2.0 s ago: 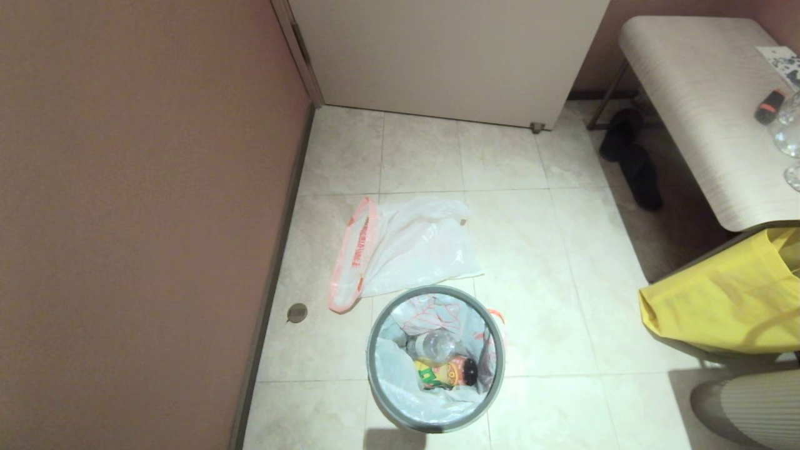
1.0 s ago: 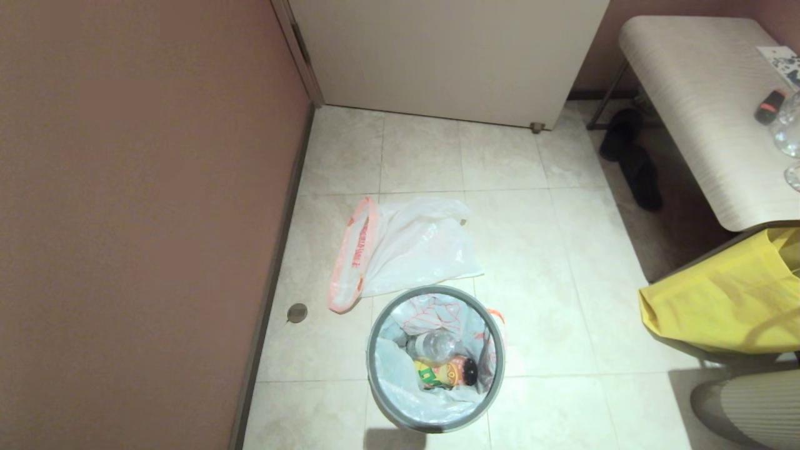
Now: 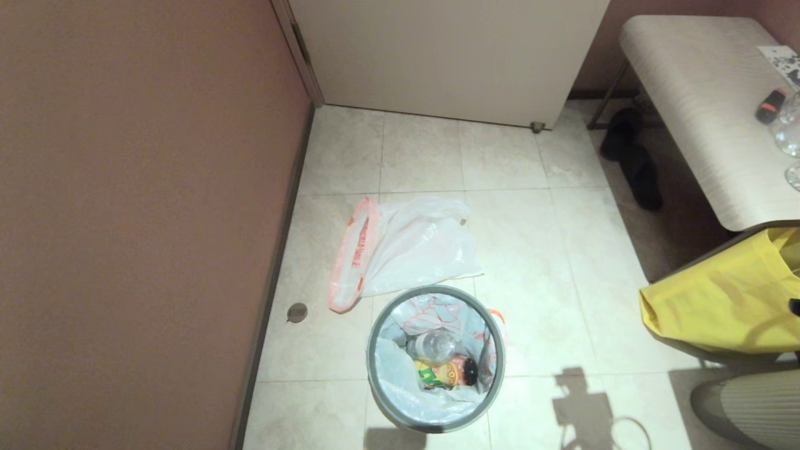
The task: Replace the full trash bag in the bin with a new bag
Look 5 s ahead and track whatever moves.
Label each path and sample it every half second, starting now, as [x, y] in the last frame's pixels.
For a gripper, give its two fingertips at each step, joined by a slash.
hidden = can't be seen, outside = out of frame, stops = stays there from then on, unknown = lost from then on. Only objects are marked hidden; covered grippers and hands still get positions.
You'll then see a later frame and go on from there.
gray bin rim ring: [436, 359] [436, 359] [436, 359] [436, 359] [436, 359] [436, 359] [439, 359] [446, 357] [500, 343] [563, 336] [612, 341]
robot's right gripper: [790, 302]/[792, 301] [634, 291]/[635, 291] [569, 325]/[570, 325] [523, 350]/[546, 338] [487, 350]/[526, 329] [477, 342]/[505, 328] [494, 328]/[497, 326] [504, 315]/[506, 314] [537, 322]/[541, 320] [668, 320]/[672, 320] [715, 328]/[719, 328]

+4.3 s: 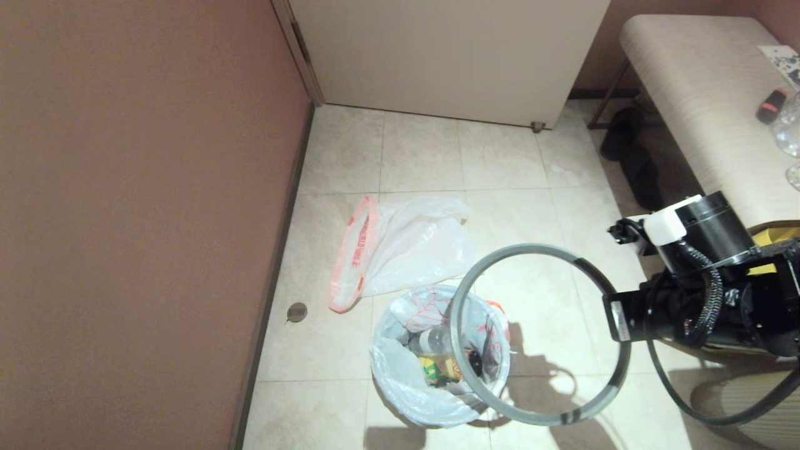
gray bin rim ring: [540, 334] [589, 338] [627, 347] [598, 382] [581, 401] [566, 399] stops
robot's right gripper: [612, 309]/[616, 308] [708, 325]/[712, 326] [695, 342]/[698, 343] [655, 375]/[658, 375] [653, 390]/[677, 391] [664, 388]/[716, 387] [656, 385]/[691, 381] [603, 346]/[604, 346] [551, 329]/[556, 328] [521, 331]/[547, 322] [514, 345]/[547, 333]

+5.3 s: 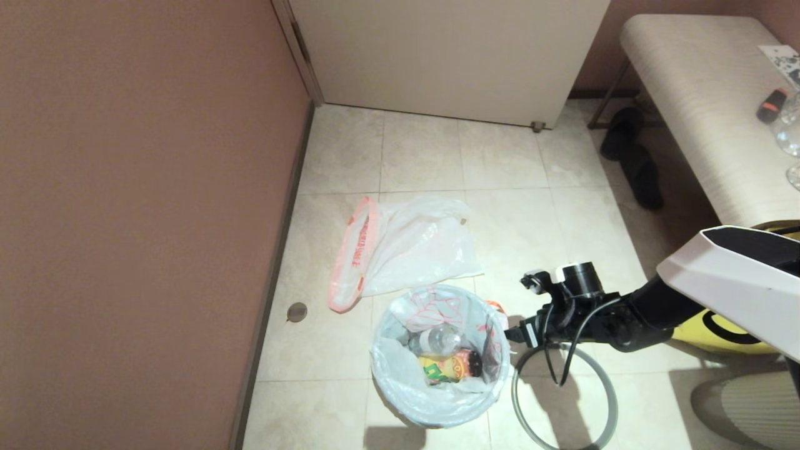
dark round trash bin: [440, 355] [435, 356] [434, 356] [434, 356] [434, 356] [434, 356] [434, 356] [434, 356] [417, 363] stops
full white trash bag: [440, 355] [435, 356] [434, 356] [434, 356] [434, 356] [434, 356] [434, 356] [434, 356] [418, 363] [421, 367] [422, 368]
robot's right gripper: [503, 334]/[538, 321] [491, 336]/[527, 322] [494, 340]/[531, 324] [491, 335]/[527, 320] [501, 327]/[537, 312] [505, 315]/[542, 303] [496, 312]/[533, 302] [493, 346]/[527, 326] [476, 382]/[507, 352] [485, 369]/[517, 341] [489, 350]/[519, 326]

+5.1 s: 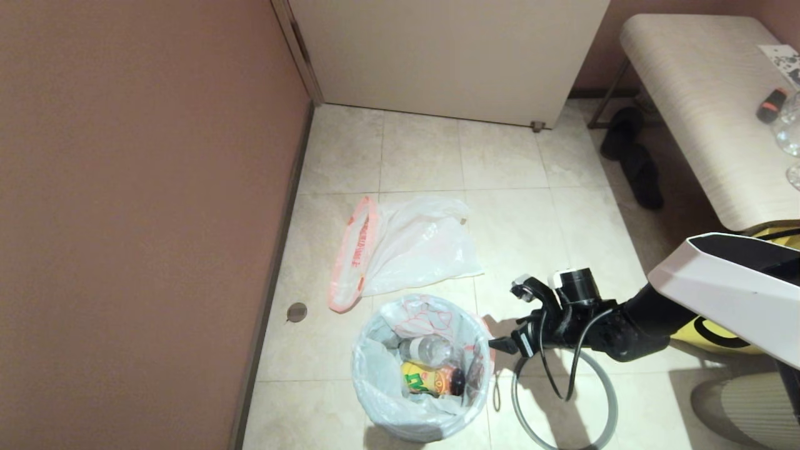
dark round trash bin: [421, 368] [421, 368] [421, 368] [421, 368] [424, 366] [446, 353] [450, 351] [463, 337] [468, 337] [482, 329] [497, 313]
full white trash bag: [422, 368] [422, 368] [422, 368] [422, 368] [425, 366] [447, 352] [450, 350] [466, 335] [471, 334] [487, 325] [502, 308]
robot's right gripper: [488, 343]/[519, 321] [481, 321]/[511, 302] [478, 335]/[507, 314] [476, 337]/[505, 315] [483, 316]/[514, 296] [505, 290]/[539, 272] [514, 290]/[535, 279] [532, 272]/[533, 272] [525, 270]/[526, 270] [533, 266]/[534, 266] [519, 254]/[520, 253]

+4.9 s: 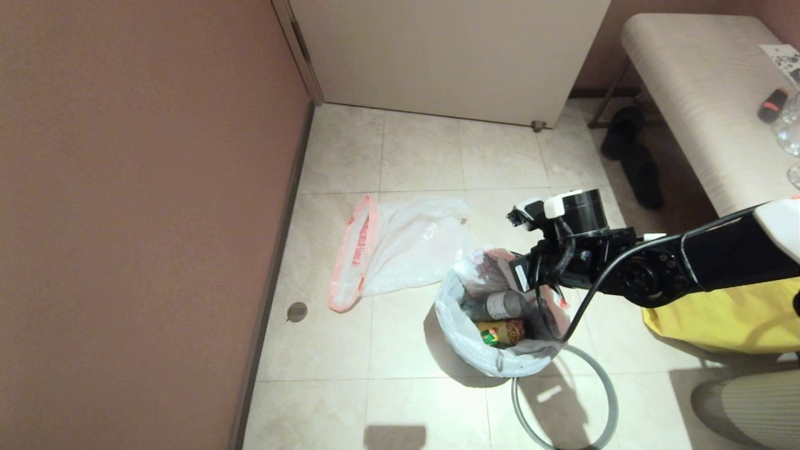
dark round trash bin: [496, 318] [503, 283] [498, 320] [474, 336] [478, 340] [476, 342] [488, 367] [496, 380] stops
full white trash bag: [501, 312] [508, 277] [505, 315] [464, 320] [462, 324] [458, 319] [464, 341] [491, 329] [564, 288] [636, 245] [684, 162]
robot's right gripper: [519, 259]/[520, 259] [538, 230]/[539, 230] [528, 251]/[529, 250] [488, 276]/[490, 276] [472, 278]/[473, 278] [468, 284]/[469, 283] [464, 256]/[465, 256] [489, 204]/[490, 204] [633, 58]/[635, 58] outside outside

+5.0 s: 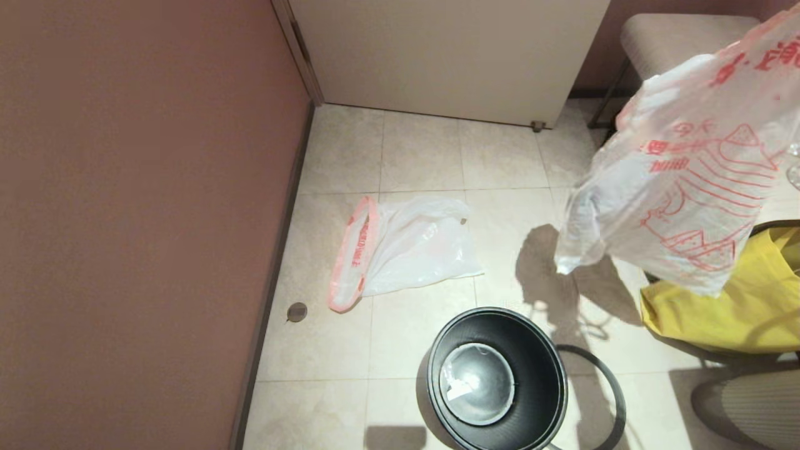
full white trash bag: [684, 162] [669, 165] [621, 221] [614, 235] [618, 243] [612, 250] [607, 252] [602, 253] stops
robot's right gripper: outside [764, 29]/[766, 28] [683, 149]/[684, 149] [691, 157]/[693, 157] [701, 219]/[702, 219] [688, 244]/[692, 244] [657, 239]/[696, 245] [635, 214]/[675, 240] [650, 202]/[681, 231] [685, 250]/[686, 251] [676, 354]/[678, 355]

